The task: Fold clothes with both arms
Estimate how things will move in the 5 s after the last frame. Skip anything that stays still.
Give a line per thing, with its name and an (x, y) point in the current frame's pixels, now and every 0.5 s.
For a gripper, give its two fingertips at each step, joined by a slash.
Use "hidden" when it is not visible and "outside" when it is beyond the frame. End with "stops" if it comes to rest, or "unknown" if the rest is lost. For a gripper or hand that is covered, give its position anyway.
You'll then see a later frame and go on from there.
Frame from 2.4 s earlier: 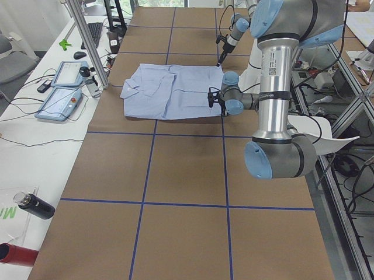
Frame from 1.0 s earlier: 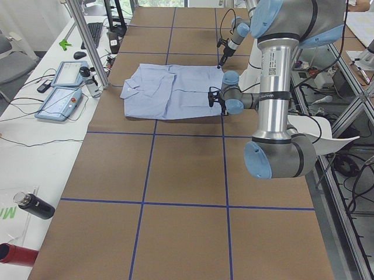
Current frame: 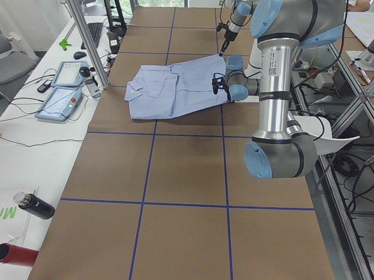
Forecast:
light blue shirt: (176, 89) (181, 89) (186, 89) (183, 90) (179, 92) (174, 93) stops
robot's left gripper: (228, 104)/(228, 104) (240, 86)/(240, 86) (233, 88)/(233, 88) (192, 91)/(192, 91) (167, 94)/(167, 94) (158, 102)/(158, 102) (155, 107)/(155, 107) (152, 109)/(154, 103) (153, 110)/(157, 98) stops
robot's right gripper: (219, 59)/(219, 59) (227, 40)/(227, 40) (220, 38)/(220, 38) (194, 40)/(194, 40) (174, 47)/(174, 46) (165, 53)/(165, 53) (162, 57)/(162, 57) (159, 56)/(160, 55) (161, 62)/(165, 57) (170, 77)/(174, 70) (170, 89)/(172, 82)

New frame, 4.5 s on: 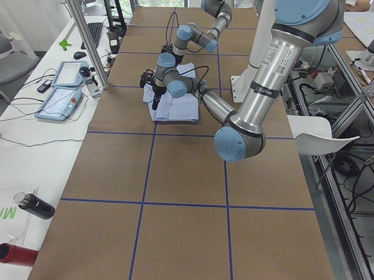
robot's right gripper: (170, 77)/(174, 70) (170, 88)/(172, 81) (172, 90)/(173, 84) (173, 88)/(173, 87) (172, 89)/(173, 86) (172, 90)/(172, 86) (173, 90)/(173, 87) (173, 90)/(173, 87) (173, 89)/(173, 88) (166, 85)/(166, 85) (156, 84)/(156, 84)

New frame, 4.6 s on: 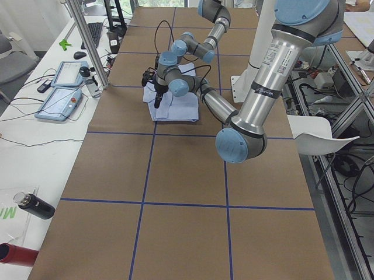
robot's left gripper: (157, 108)/(160, 96) (157, 107)/(161, 96) (159, 107)/(163, 95) (174, 110)/(176, 98) (189, 116)/(191, 104) (196, 120)/(197, 108) (197, 121)/(198, 110) (197, 121)/(198, 112) (197, 119)/(198, 114) (190, 119)/(190, 119) (185, 121)/(185, 120)
robot's right gripper: (164, 84)/(164, 84) (154, 84)/(154, 84) (157, 83)/(157, 81) (164, 68)/(165, 60) (171, 52)/(170, 44) stops

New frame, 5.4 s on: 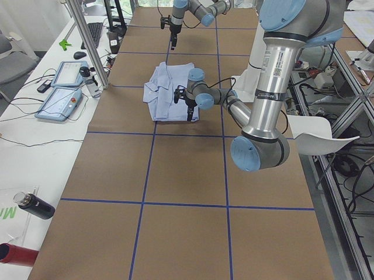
light blue shirt: (173, 93) (173, 93) (173, 93) (173, 93) (172, 95) (170, 97) (165, 97) (159, 98) (155, 98) stops
robot's left gripper: (188, 121)/(189, 113) (192, 121)/(193, 114) (194, 122)/(194, 116) (195, 121)/(196, 117) (195, 121)/(195, 121) (182, 125)/(182, 125) (151, 124)/(151, 124) (128, 112)/(128, 111) (126, 109)/(127, 106) (140, 105)/(146, 95) (150, 103)/(154, 92)
robot's right gripper: (173, 51)/(172, 43) (173, 51)/(173, 43) (174, 51)/(173, 43) (174, 52)/(173, 44) (174, 52)/(174, 44) (174, 52)/(174, 44) (174, 52)/(174, 44) (174, 52)/(174, 44) (175, 54)/(175, 46) (169, 67)/(172, 61) (170, 68)/(175, 63)

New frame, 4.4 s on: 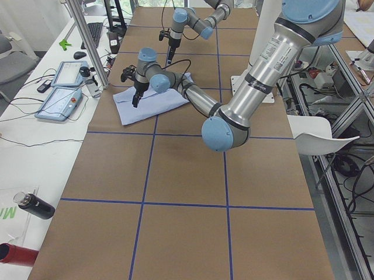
light blue shirt: (155, 99) (155, 99) (155, 99) (155, 99) (155, 99) (157, 98) (159, 96) (161, 95) (165, 94) (169, 92) (169, 92)
robot's left gripper: (135, 107)/(140, 98) (148, 103)/(153, 92) (153, 103)/(156, 92) (154, 104)/(157, 93) (154, 105)/(158, 94) (154, 105)/(158, 94) (154, 105)/(158, 94) (155, 104)/(158, 93) stops
robot's right gripper: (171, 64)/(173, 57) (169, 67)/(173, 62) (174, 72)/(179, 68) (177, 74)/(182, 71) (179, 75)/(183, 72) (180, 76)/(184, 73) (182, 75)/(183, 75) (189, 72)/(189, 72) (203, 71)/(203, 71) (203, 71)/(204, 69) (188, 66)/(192, 59)

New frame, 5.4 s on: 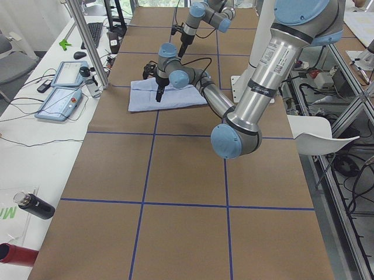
robot's left gripper: (158, 102)/(162, 90) (160, 105)/(166, 94) (160, 107)/(167, 96) (161, 107)/(167, 96) (161, 106)/(168, 95) (162, 105)/(169, 95) (158, 106)/(165, 96) (154, 110)/(162, 99) stops
robot's right gripper: (180, 63)/(183, 56) (175, 65)/(176, 58) (171, 79)/(171, 68) (175, 86)/(172, 74) (180, 87)/(175, 75) (179, 90)/(174, 78) (178, 91)/(174, 79) (178, 91)/(173, 79) (178, 89)/(173, 78) (179, 85)/(174, 73) (177, 74)/(172, 63)

